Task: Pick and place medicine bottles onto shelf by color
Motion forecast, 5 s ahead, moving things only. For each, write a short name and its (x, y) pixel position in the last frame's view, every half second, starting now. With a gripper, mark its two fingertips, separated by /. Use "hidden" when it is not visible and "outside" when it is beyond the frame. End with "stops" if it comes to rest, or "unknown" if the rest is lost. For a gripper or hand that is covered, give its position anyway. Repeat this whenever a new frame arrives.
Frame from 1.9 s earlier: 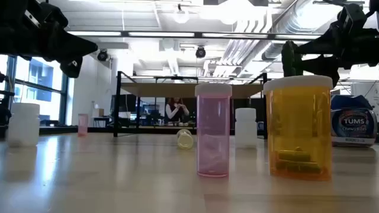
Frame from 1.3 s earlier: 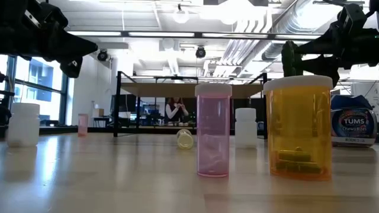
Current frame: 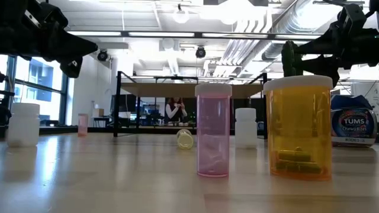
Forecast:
robot's left gripper: (97, 48)/(97, 48) (98, 47)/(98, 47) (98, 48)/(98, 48) (98, 49)/(98, 48) (104, 59)/(102, 47) (103, 39)/(96, 19) (88, 20)/(77, 0) (57, 50)/(39, 33) (43, 78)/(20, 67) (37, 106)/(15, 101) (40, 119)/(17, 117)

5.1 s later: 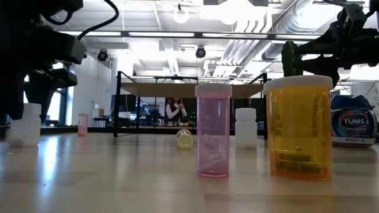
white plastic pill bottle: (25, 125) (37, 110) (105, 66) (129, 56) (139, 56) (147, 60) (146, 75) (148, 78) stops
robot's left gripper: (39, 121)/(17, 120) (37, 114)/(22, 111) (111, 63)/(110, 56) (143, 45)/(147, 40) (145, 39)/(149, 35) (145, 60)/(150, 58) (143, 76)/(148, 75) (143, 80)/(148, 78) (142, 80)/(151, 78) (146, 64)/(155, 61) (149, 48)/(155, 41)

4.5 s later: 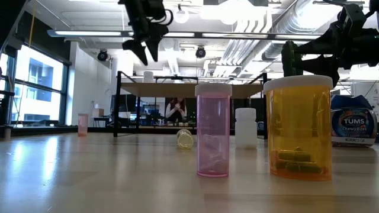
blue TUMS bottle: (352, 121) (352, 121) (352, 121) (352, 121) (352, 121) (352, 121) (352, 121) (352, 121) (351, 121) (329, 96) (274, 50)
robot's left gripper: (146, 64)/(155, 61) (149, 48)/(155, 41) (158, 42)/(161, 31) (173, 34)/(175, 16) (170, 22)/(173, 1) outside outside outside (146, 1)/outside (146, 2)/outside (144, 15)/(147, 1)
robot's right gripper: (292, 54)/(291, 66) (292, 54)/(291, 66) (292, 47)/(290, 61) (296, 19)/(292, 34) (304, 18)/(303, 37) (326, 51)/(327, 64) (340, 75)/(340, 85) (347, 96)/(347, 101) (352, 111)/(350, 112) (332, 88)/(332, 92) (275, 39)/(279, 47)

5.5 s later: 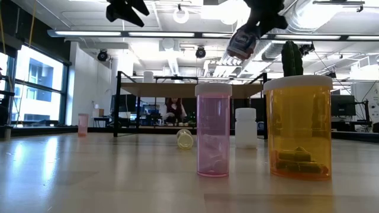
blue TUMS bottle: (243, 43) (235, 57) (236, 72) (238, 75) stops
robot's left gripper: (143, 26)/(148, 16) (143, 27)/(147, 18) (142, 28)/(145, 18) (141, 28)/(145, 18) (132, 35)/(135, 25) (111, 37)/(111, 24) (76, 36)/(68, 18) (23, 35)/(14, 13) outside outside outside
robot's right gripper: (246, 35)/(252, 41) (237, 52)/(241, 55) (237, 68)/(241, 69) (239, 71)/(242, 72) (237, 71)/(241, 72) (233, 64)/(239, 66) (234, 46)/(242, 49) (238, 33)/(245, 38) (238, 30)/(245, 35) stops

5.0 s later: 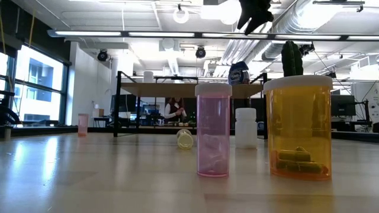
slim amber pill bottle: hidden hidden hidden hidden (111, 62) (130, 56) (135, 54) (137, 59) (137, 67) stops
robot's left gripper: outside outside outside outside (92, 59)/(94, 49) (130, 49)/(132, 44) (134, 45)/(136, 43) (133, 58)/(136, 56) (132, 64)/(136, 63) stops

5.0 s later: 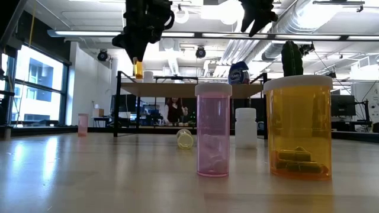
robot's left gripper: (134, 63)/(138, 61) (135, 66)/(139, 64) (135, 66)/(139, 64) (133, 67)/(140, 64) (133, 67)/(140, 63) (130, 59)/(136, 55) (128, 46)/(132, 41) (136, 42)/(140, 34) (148, 27)/(151, 14) (124, 30)/(128, 15) (116, 34)/(121, 21)
robot's right gripper: (242, 33)/(250, 38) (244, 34)/(251, 38) (244, 34)/(251, 38) (244, 34)/(251, 38) (243, 33)/(251, 38) (239, 27)/(247, 35) (242, 27)/(248, 35) (246, 38)/(248, 49) (253, 47)/(246, 61) (252, 67)/(239, 79) (250, 97)/(238, 103)

